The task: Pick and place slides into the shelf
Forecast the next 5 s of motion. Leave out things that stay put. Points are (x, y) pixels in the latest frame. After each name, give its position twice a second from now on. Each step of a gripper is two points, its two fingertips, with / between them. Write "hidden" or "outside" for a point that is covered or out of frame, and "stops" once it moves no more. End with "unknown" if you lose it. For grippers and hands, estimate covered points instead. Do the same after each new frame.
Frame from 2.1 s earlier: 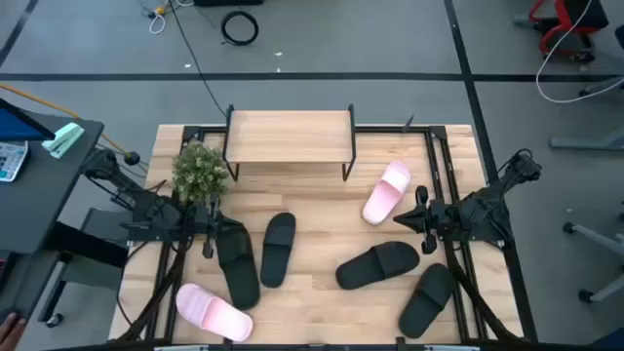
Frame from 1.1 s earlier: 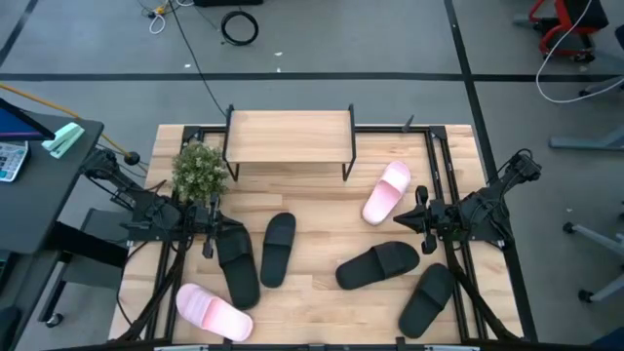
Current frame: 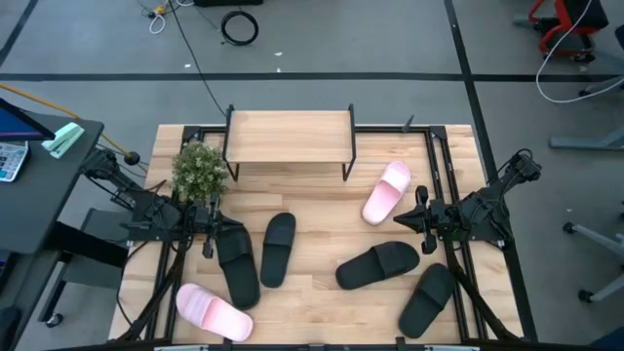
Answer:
pink slide sandal: (386, 192) (386, 192) (386, 192) (386, 192) (386, 192) (386, 192) (386, 192) (386, 192) (384, 199) (379, 212) (372, 219)
robot's left gripper: (243, 225)/(243, 227) (243, 225)/(243, 227) (243, 225)/(243, 227) (242, 223)/(242, 225) (242, 223)/(242, 225) (232, 192)/(233, 198) (238, 186)/(239, 197) (243, 194)/(244, 202) stops
robot's right gripper: (393, 220)/(393, 219) (393, 220)/(393, 219) (393, 217)/(393, 216) (394, 214)/(394, 214) (395, 218)/(395, 218) (377, 225)/(377, 224) (373, 195)/(376, 187) (385, 192)/(392, 182) (391, 183)/(398, 175) (394, 183)/(395, 183) (373, 206)/(373, 205)

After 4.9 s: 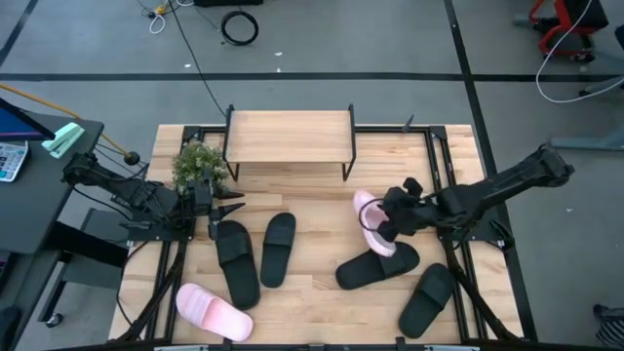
pink slide sandal: (374, 223) (360, 190) (346, 156) (334, 130) (335, 133) (335, 136) stops
robot's right gripper: (377, 205)/(377, 204) (341, 177)/(341, 176) (333, 115)/(333, 115) (341, 115)/(341, 114) (342, 117)/(344, 113) (340, 120)/(343, 114) (345, 114)/(348, 108) (341, 122)/(343, 116) (342, 132)/(344, 126) (338, 131)/(341, 125) (332, 186)/(334, 181)

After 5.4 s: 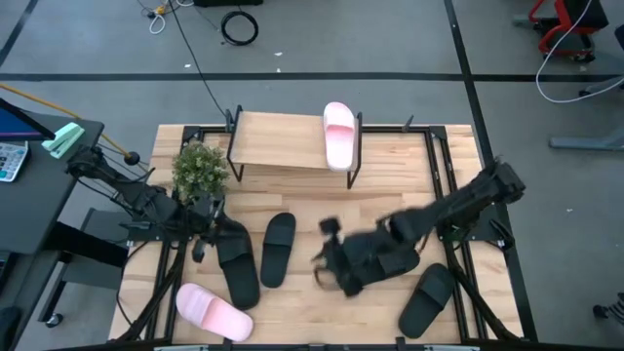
pink slide sandal: (214, 312) (214, 312) (214, 312) (214, 312) (214, 312) (214, 312) (213, 312) (213, 312) (213, 311) (240, 320) (278, 265)
robot's left gripper: (246, 231)/(244, 237) (240, 232)/(237, 238) (250, 254)/(250, 260) (224, 310)/(227, 317) (205, 311)/(209, 317) (202, 305)/(206, 310) (203, 304)/(208, 310) (200, 299)/(207, 307) (197, 297)/(198, 298) (222, 309)/(223, 309) (284, 251)/(284, 252)
robot's right gripper: (312, 270)/(310, 262) (294, 291)/(291, 283) (311, 282)/(309, 274) (325, 283)/(323, 275) (323, 278)/(321, 271) (321, 273)/(319, 266) (321, 274)/(319, 266) (321, 274)/(319, 266) (321, 274)/(319, 266) (320, 274)/(318, 266) (341, 273)/(341, 266)

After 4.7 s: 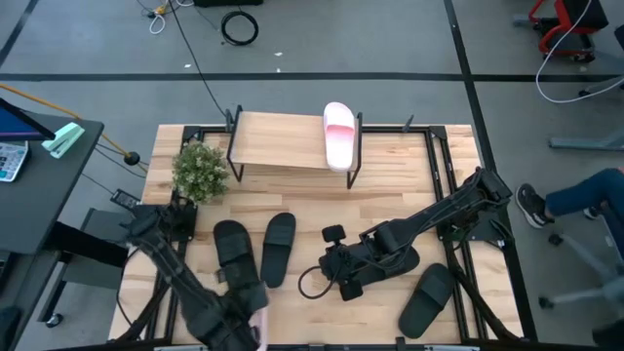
pink slide sandal: (252, 324) (296, 226) (308, 156) (313, 140) stops
robot's left gripper: (252, 295)/(252, 296) (296, 207)/(297, 208) (315, 132)/(316, 133) (304, 114)/(304, 115) (313, 122)/(314, 125) (316, 119)/(317, 129) (323, 123)/(325, 135) (311, 192)/(313, 206) (268, 256)/(269, 269) (272, 240)/(274, 250) (281, 244)/(283, 255)
robot's right gripper: (323, 274)/(321, 266) (348, 266)/(348, 258) (360, 250)/(362, 242) (371, 255)/(373, 247) (375, 266)/(377, 258) (375, 266)/(377, 258) (375, 266)/(377, 258) (374, 266)/(377, 259) stops

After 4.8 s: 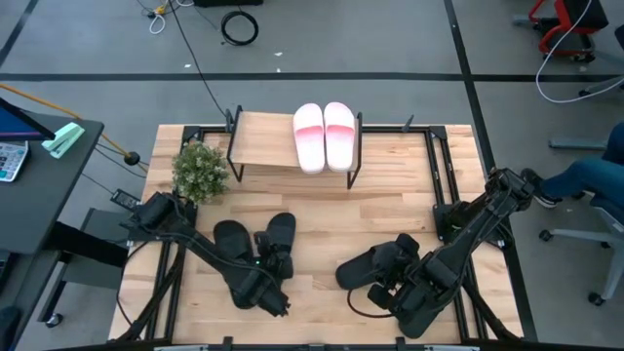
black slide sandal: (278, 250) (278, 248) (279, 251) (287, 241) (274, 202) (256, 157) (256, 146) (253, 139) (250, 137) stops
robot's left gripper: (281, 245)/(282, 255) (277, 232)/(279, 242) (280, 239)/(280, 240) (285, 228)/(285, 228) (287, 170)/(287, 170) (247, 135)/(247, 135) (250, 133)/(250, 133) (247, 122)/(247, 122) (245, 121)/(247, 124) (240, 120)/(243, 128) (247, 126)/(250, 135)

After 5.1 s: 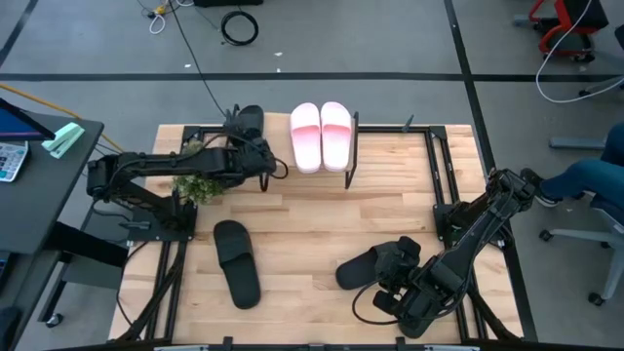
black slide sandal: (427, 300) (427, 300) (427, 300) (427, 300) (427, 300) (427, 300) (426, 297) (413, 297) (384, 304) (340, 266) (301, 186)
robot's left gripper: (248, 128)/(251, 137) (255, 135)/(261, 144) (272, 185)/(274, 194) (274, 190)/(276, 199) (274, 190)/(276, 199) (274, 190)/(276, 199) (274, 190)/(276, 199) (274, 190)/(276, 199) (274, 190)/(276, 198) (262, 213)/(262, 217) (252, 207)/(252, 209)
robot's right gripper: (373, 272)/(376, 264) (386, 300)/(389, 293) (443, 337)/(447, 332) (430, 303)/(434, 299) (428, 297)/(431, 292) (430, 301)/(435, 294) (432, 289)/(438, 281) (435, 283)/(436, 282) (393, 293)/(394, 292) (345, 242)/(345, 242) (297, 159)/(297, 158)

